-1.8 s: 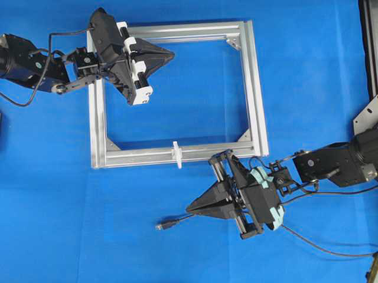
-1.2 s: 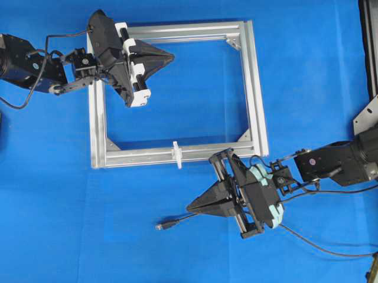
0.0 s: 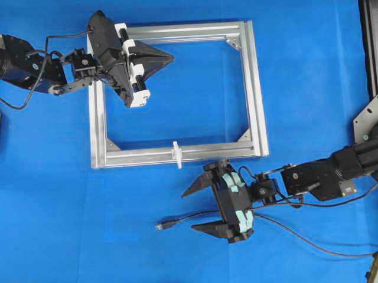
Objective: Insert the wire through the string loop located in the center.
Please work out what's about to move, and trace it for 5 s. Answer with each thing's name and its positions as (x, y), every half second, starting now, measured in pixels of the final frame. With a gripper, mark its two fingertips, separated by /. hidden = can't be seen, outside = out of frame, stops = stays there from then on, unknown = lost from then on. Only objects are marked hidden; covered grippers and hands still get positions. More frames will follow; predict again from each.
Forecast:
black wire with USB plug: (269, 222) (269, 222) (268, 219) (268, 218) (269, 216) (269, 216) (269, 216) (269, 216) (276, 212) (287, 206) (287, 190)
robot's right gripper: (192, 232)/(183, 196) (190, 231)/(182, 199) (185, 216)/(185, 215) (186, 216)/(186, 215) (190, 218)/(189, 216) (190, 217)/(190, 216) (190, 217)/(190, 216) (190, 217)/(190, 216) (194, 216)/(194, 215) (223, 205)/(223, 204) (220, 189)/(220, 188)

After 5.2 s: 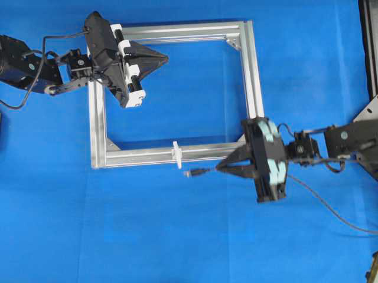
black wire with USB plug: (286, 179) (287, 169) (287, 169) (287, 169) (287, 169) (287, 169) (281, 169) (274, 170) (269, 171) (265, 171) (265, 171)
robot's left gripper: (166, 61)/(166, 63) (166, 61)/(166, 63) (166, 61)/(167, 63) (166, 61)/(166, 63) (166, 61)/(167, 63) (166, 61)/(167, 63) (166, 61)/(167, 63) (166, 61)/(167, 63) (166, 60)/(167, 63) (166, 61)/(167, 63) (162, 98)/(162, 101)
robot's right gripper: (218, 169)/(218, 168) (218, 157)/(218, 156) (218, 157)/(218, 156) (218, 157)/(218, 156) (218, 157)/(218, 156) (218, 157)/(218, 156) (217, 157)/(217, 156) (201, 157)/(200, 156) (184, 156)/(184, 155) stops

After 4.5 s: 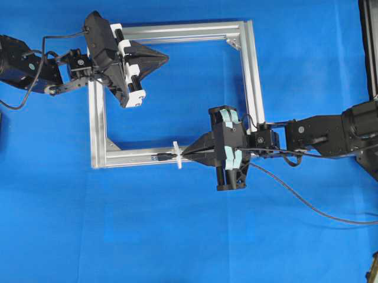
robot's left gripper: (166, 61)/(167, 63) (161, 100)/(162, 103) (156, 146)/(156, 149) (158, 155)/(157, 158) (159, 138)/(156, 177) (162, 139)/(160, 177) (162, 134)/(161, 171) (162, 134)/(161, 172) (161, 134)/(161, 171) (161, 144)/(161, 161) (161, 151)/(161, 156)

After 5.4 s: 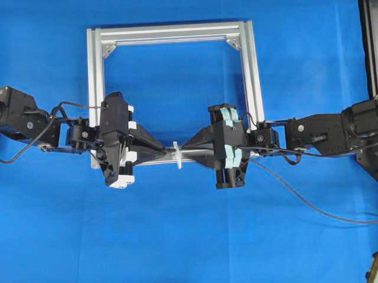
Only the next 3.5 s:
black wire with USB plug: (265, 169) (250, 175) (236, 181) (223, 185) (218, 186) stops
robot's left gripper: (161, 150)/(161, 156) (160, 150)/(160, 155) (126, 148)/(126, 153) (85, 145)/(84, 151) (78, 144)/(77, 150) (79, 130)/(75, 167) (83, 130)/(79, 168) (83, 126)/(78, 165)
robot's right gripper: (183, 160)/(183, 147) (184, 175)/(183, 135) (184, 175)/(183, 135) (185, 176)/(184, 136) (185, 175)/(184, 135) (185, 176)/(184, 136) (188, 176)/(186, 135) (193, 175)/(191, 131)

